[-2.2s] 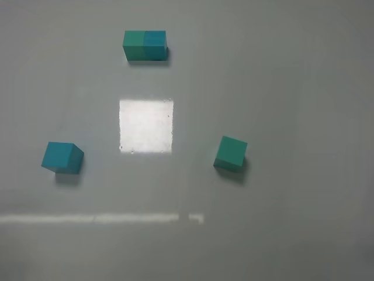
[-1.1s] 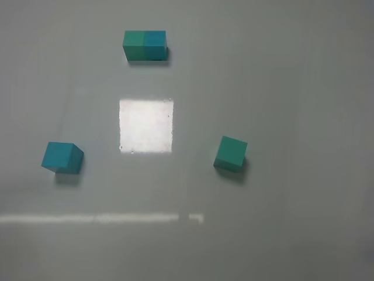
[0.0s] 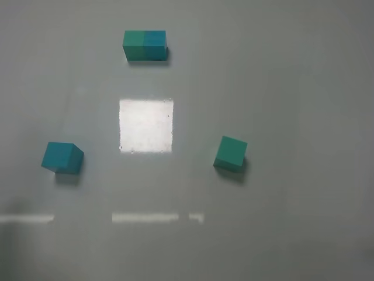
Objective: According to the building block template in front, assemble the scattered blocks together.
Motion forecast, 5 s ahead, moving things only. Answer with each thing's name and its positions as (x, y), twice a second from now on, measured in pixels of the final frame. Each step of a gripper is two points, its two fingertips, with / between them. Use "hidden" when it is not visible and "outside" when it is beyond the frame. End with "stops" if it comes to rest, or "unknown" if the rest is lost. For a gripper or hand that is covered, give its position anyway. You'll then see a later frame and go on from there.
blue cube: (63, 157) (63, 157) (63, 157) (63, 157) (63, 157) (66, 153) (101, 114) (188, 110) (241, 133) hidden hidden
black robot gripper: outside outside (48, 175)/(53, 122) (59, 179)/(66, 130) (65, 177)/(71, 139) (70, 167)/(75, 143) (103, 132)/(109, 106) (190, 128)/(196, 102) (238, 151)/(246, 124) (267, 169)/(275, 143) (275, 181)/(283, 158)

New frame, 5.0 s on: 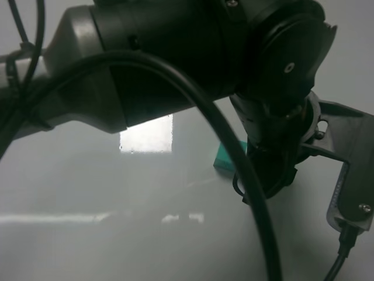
blue cube: hidden hidden hidden hidden hidden hidden (247, 165) hidden (244, 166) (240, 166) (236, 164)
green cube: (230, 154) (230, 154) (225, 153) (224, 154) (223, 154) (222, 154) (221, 154) (221, 154) (221, 153) (220, 151) (216, 148)
black robot gripper: (276, 181)/(285, 158) (257, 179)/(266, 156) (243, 177)/(254, 156) (241, 181)/(255, 153) (239, 185)/(256, 150) (237, 188)/(257, 146) (238, 186)/(258, 142) (250, 191)/(268, 150) (257, 188)/(271, 158) (254, 185)/(264, 166) (254, 184)/(263, 167)

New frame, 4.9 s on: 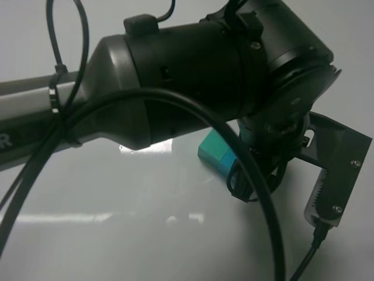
blue cube: (236, 164) (236, 164) hidden hidden (236, 164) (236, 164) (236, 166) (236, 154) (227, 97) (173, 77) (160, 88)
black robot gripper: (249, 181)/(259, 164) (268, 196)/(278, 177) (243, 187)/(261, 152) (223, 179)/(249, 130) (209, 176)/(234, 130) (207, 177)/(233, 132) (210, 169)/(226, 141) (211, 157)/(223, 133) (205, 110)/(210, 85) (155, 93)/(157, 67) (143, 102)/(145, 78)

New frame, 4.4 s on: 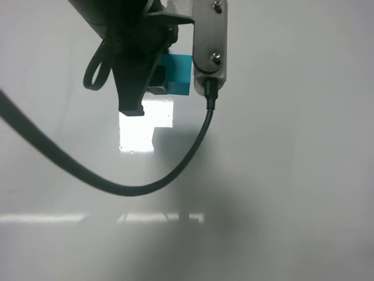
blue cube: (176, 74) (163, 85) (150, 96) (137, 107) (137, 110) (138, 112) stops
black robot gripper: (158, 91)/(160, 65) (145, 100)/(147, 76) (133, 110)/(135, 87) (121, 120)/(123, 97) (111, 113)/(114, 78) (102, 105)/(106, 58) (48, 63)/(54, 8) outside outside outside outside

